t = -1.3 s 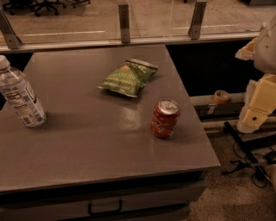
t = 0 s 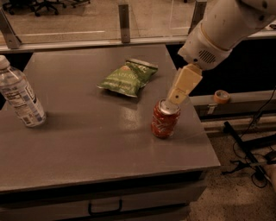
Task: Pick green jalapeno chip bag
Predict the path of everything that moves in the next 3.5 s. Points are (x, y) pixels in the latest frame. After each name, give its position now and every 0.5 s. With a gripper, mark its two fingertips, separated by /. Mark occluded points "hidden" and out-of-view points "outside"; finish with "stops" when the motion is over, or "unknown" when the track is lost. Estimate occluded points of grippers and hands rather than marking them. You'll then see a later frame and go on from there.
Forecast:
green jalapeno chip bag: (129, 78) (129, 78) (129, 78) (128, 79) (128, 79) (125, 76) (127, 69) (130, 63)
robot gripper with yellow fingers: (172, 104)/(171, 92) (154, 92)/(155, 80) (136, 80)/(139, 69) (128, 88)/(134, 72) (120, 95)/(129, 76) (123, 88)/(127, 78) (127, 73)/(130, 69) (131, 62)/(133, 58)

